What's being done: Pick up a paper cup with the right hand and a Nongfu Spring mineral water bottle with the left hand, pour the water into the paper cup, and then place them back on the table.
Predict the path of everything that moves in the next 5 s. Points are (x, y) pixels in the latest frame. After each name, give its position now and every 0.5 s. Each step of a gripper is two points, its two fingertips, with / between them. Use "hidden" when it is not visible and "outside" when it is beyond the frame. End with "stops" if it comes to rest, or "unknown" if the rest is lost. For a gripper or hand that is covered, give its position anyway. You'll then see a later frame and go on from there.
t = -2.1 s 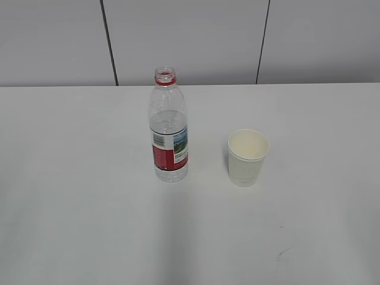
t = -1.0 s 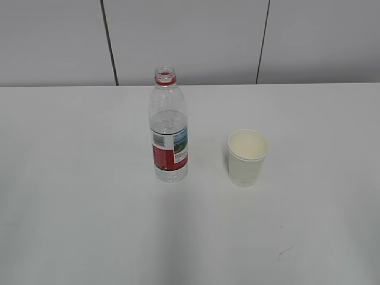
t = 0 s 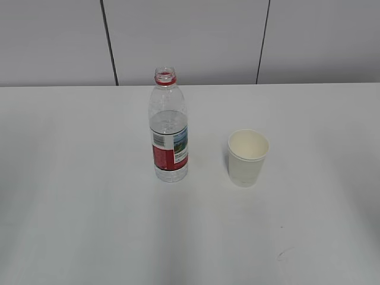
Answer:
clear water bottle with red label: (169, 128) (169, 128) (169, 128) (169, 128) (169, 128) (169, 128) (169, 128) (168, 128) (166, 126) (163, 122) (159, 105)
white paper cup: (247, 157) (247, 157) (247, 157) (247, 157) (247, 157) (247, 157) (246, 157) (245, 157) (247, 155) (249, 151) (246, 141)
robot's left gripper: outside outside/(12, 67) (26, 107)/(58, 111) (73, 134)/(98, 144) (100, 141)/(128, 156) (142, 138)/(165, 155) (156, 134)/(179, 151) (165, 137)/(187, 154) (166, 138)/(181, 149) (166, 137)/(178, 145) (157, 113)/(169, 125)
robot's right gripper: outside outside (336, 127)/(365, 120) (290, 161)/(311, 148) (271, 193)/(294, 172) (261, 187)/(281, 165) (245, 184)/(262, 161) (231, 178)/(249, 157) (236, 169)/(251, 154) (234, 167)/(248, 154) (230, 151)/(243, 135)

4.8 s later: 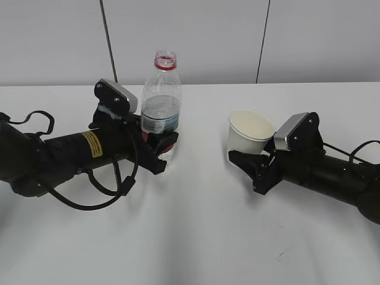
clear water bottle with red label: (160, 113) (158, 96) (155, 91) (153, 97) (152, 102) (150, 106) (155, 102) (157, 102) (157, 105) (158, 106) (158, 108)
white paper cup: (248, 139) (245, 142) (239, 142) (231, 139) (225, 141) (223, 148) (223, 149) (223, 149) (223, 153) (223, 158) (223, 162)
robot's left gripper: (161, 125)/(173, 135) (150, 105)/(161, 117) (148, 99)/(157, 114) (143, 98)/(149, 114) (145, 99)/(149, 117) (145, 102)/(147, 120) (150, 90)/(151, 108) (152, 92)/(151, 110) (150, 92)/(147, 110) stops
robot's right gripper: (233, 155)/(246, 141) (228, 158)/(240, 143) (226, 158)/(237, 144) (220, 157)/(229, 142) (216, 160)/(223, 144) (218, 168)/(221, 151) (219, 174)/(222, 157) (218, 165)/(221, 148) (219, 173)/(221, 155) (221, 179)/(222, 161) (222, 185)/(222, 167)

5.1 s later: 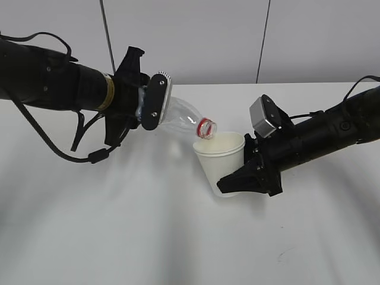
clear water bottle with red label: (159, 108) (162, 111) (164, 108) (163, 110) (163, 110) (163, 110) (165, 105) (166, 100) stops
robot's left gripper: (152, 93)/(148, 111) (155, 94)/(150, 111) (157, 89)/(152, 107) (158, 89)/(152, 106) (158, 89)/(152, 106) (158, 89)/(152, 106) (158, 89)/(152, 106) (160, 79)/(154, 96) stops

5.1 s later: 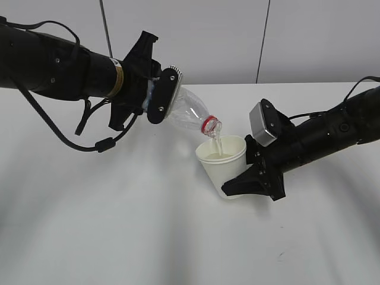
clear water bottle with red label: (166, 100) (166, 100) (168, 96) (172, 91) (158, 64) (144, 61) (129, 75) (127, 95) (131, 103) (136, 107) (141, 111)
white paper cup: (226, 166) (226, 166) (225, 163) (223, 156) (222, 130) (231, 99) (241, 94) (247, 106) (247, 110) (247, 112) (248, 113)
robot's left gripper: (161, 78)/(154, 95) (161, 78)/(154, 95) (161, 78)/(154, 95) (163, 78)/(162, 97) (147, 67)/(156, 82) (141, 75)/(155, 83) (127, 90)/(142, 94) (131, 112)/(146, 114) (137, 119)/(151, 122) (141, 121)/(155, 124) (146, 125)/(160, 130)
robot's right gripper: (226, 188)/(224, 169) (226, 188)/(224, 169) (226, 188)/(224, 169) (222, 179)/(222, 160) (216, 151)/(220, 134) (219, 117)/(229, 103) (232, 106)/(246, 94) (236, 119)/(251, 108) (237, 119)/(252, 110) (235, 125)/(250, 115) (235, 124)/(251, 115)

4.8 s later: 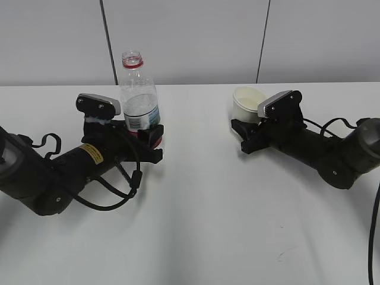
robot's left gripper: (146, 125)/(160, 130) (145, 125)/(162, 131) (144, 131)/(167, 140) (110, 142)/(136, 151) (28, 126)/(59, 129) (30, 100)/(59, 102) (1, 80)/(33, 84) outside/(19, 106) outside outside outside
robot's right gripper: (236, 123)/(251, 114) (236, 128)/(251, 119) (232, 131)/(253, 119) (249, 148)/(273, 138) (321, 131)/(349, 128) (350, 113)/(379, 113) (373, 111)/outside (370, 132)/outside outside outside outside

